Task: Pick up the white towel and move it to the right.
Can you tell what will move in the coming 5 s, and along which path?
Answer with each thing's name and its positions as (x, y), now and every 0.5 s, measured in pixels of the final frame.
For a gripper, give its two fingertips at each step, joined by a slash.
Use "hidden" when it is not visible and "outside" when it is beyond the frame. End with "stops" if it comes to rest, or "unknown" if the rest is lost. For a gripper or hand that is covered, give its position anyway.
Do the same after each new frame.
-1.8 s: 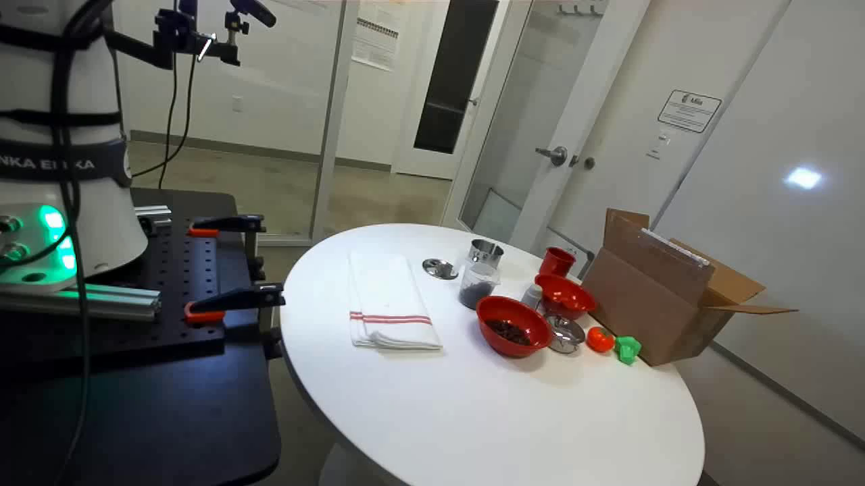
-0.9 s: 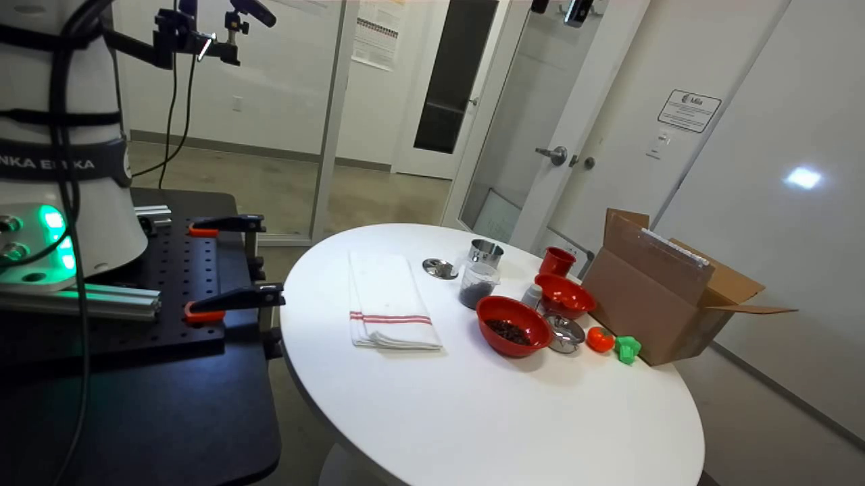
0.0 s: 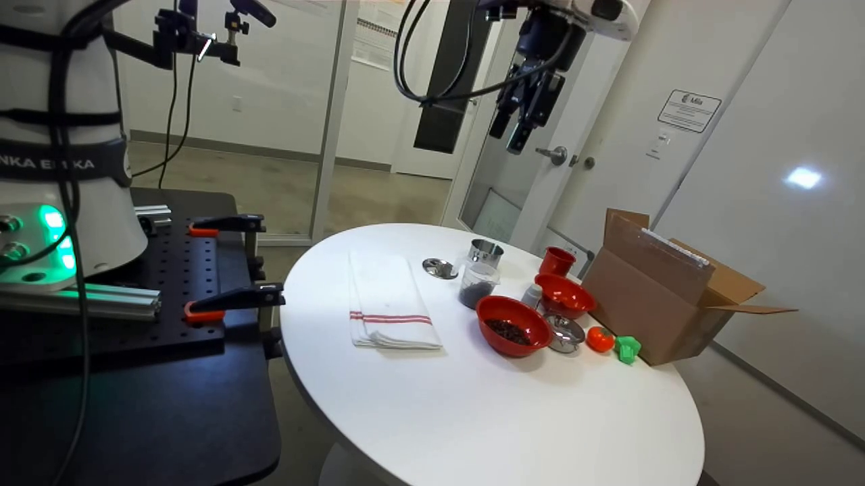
gripper: (514, 155)/(497, 140) (516, 176)/(505, 161) (518, 179)/(500, 172) (476, 206)/(464, 199) (464, 218)/(464, 210) (452, 220)/(465, 218) (419, 233)/(446, 238) (387, 252)/(421, 268) (371, 250)/(404, 267) (387, 253)/(424, 262) (386, 253)/(423, 262)

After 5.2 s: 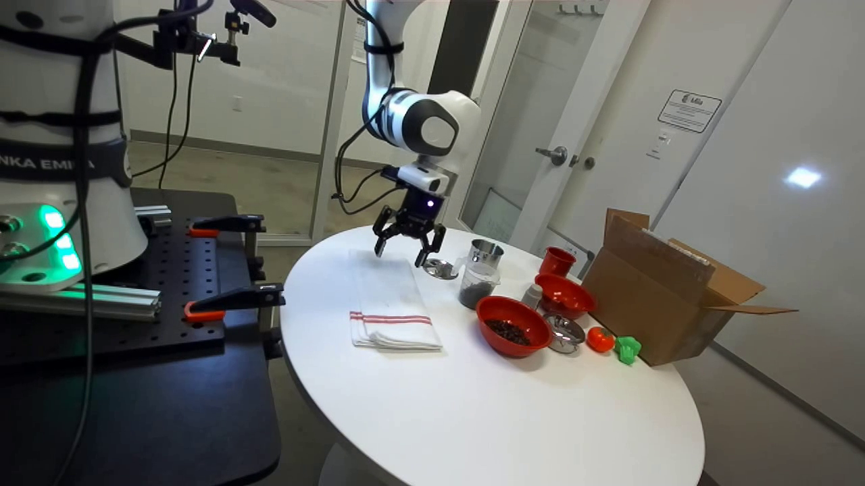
white towel with red stripes: (389, 301) (389, 301) (389, 301) (395, 300) (401, 299) (407, 298) (415, 296) (429, 292) (444, 288) (452, 304) (479, 339)
gripper: (381, 257)/(417, 266) (377, 272)/(412, 278) (380, 284)/(414, 289) (391, 286)/(411, 289) (401, 286)/(403, 286) (407, 275)/(407, 275) (417, 264)/(417, 264) (439, 261)/(439, 261) (465, 253)/(465, 253) (475, 259)/(475, 259) (504, 298)/(504, 298)

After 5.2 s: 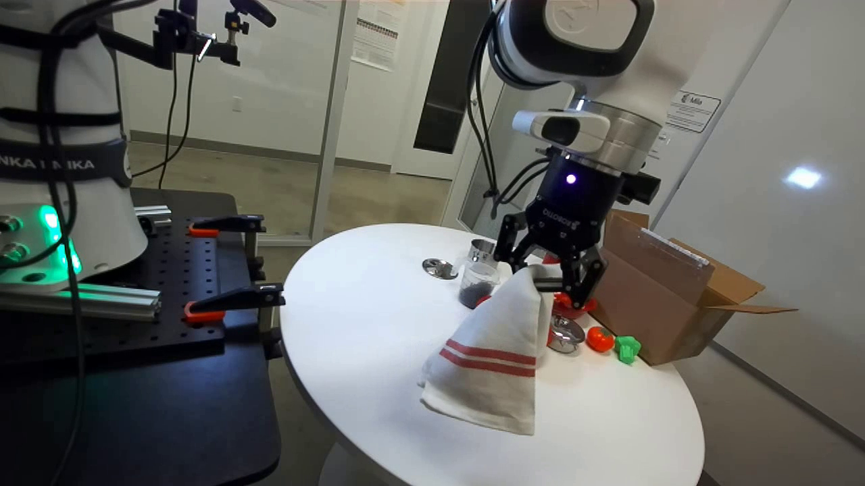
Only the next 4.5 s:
white towel with red stripes: (495, 354) (499, 361) (504, 369) (497, 373) (486, 373) (475, 374) (471, 376) (472, 379) (471, 400) (470, 421)
gripper: (524, 306)/(524, 306) (505, 308)/(505, 308) (505, 329)/(505, 329) (512, 353)/(512, 353) (503, 350)/(503, 350) (502, 347)/(504, 354) (500, 333)/(510, 364) (504, 325)/(519, 367) (503, 323)/(519, 365) (495, 316)/(523, 354)

